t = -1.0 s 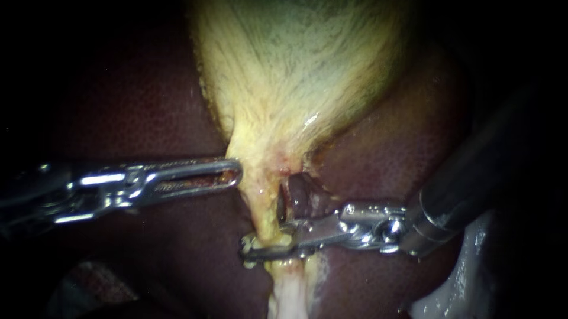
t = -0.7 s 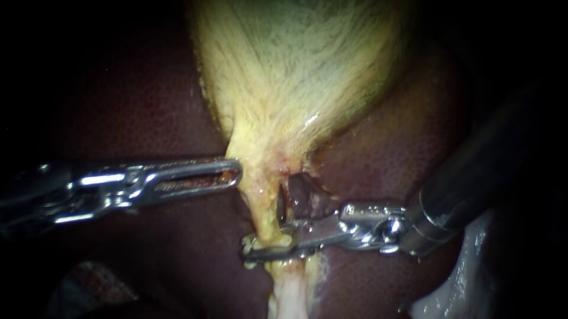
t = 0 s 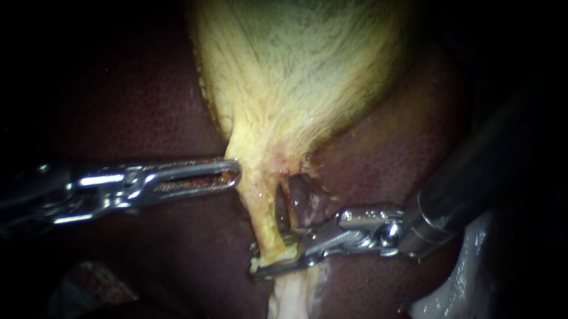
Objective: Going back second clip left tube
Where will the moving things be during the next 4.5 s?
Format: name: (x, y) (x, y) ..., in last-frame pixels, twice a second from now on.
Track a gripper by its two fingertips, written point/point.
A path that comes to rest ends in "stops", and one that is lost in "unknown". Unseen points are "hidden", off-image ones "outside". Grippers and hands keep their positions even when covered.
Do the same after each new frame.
left gripper: (240, 169)/(239, 176) (239, 169)/(238, 176) (237, 169)/(236, 176) (238, 169)/(237, 176) (238, 169)/(237, 176) (237, 168)/(236, 175) (237, 168)/(236, 175) (242, 169)/(241, 177) (254, 171)/(253, 178) (266, 170)/(265, 177)
right gripper: (253, 249)/(251, 275) (261, 232)/(257, 276) (269, 228)/(263, 279) (269, 230)/(258, 283) (273, 230)/(262, 284) (282, 226)/(282, 279) (302, 208)/(310, 261) (331, 188)/(340, 244) (339, 185)/(348, 242) (341, 183)/(349, 240)

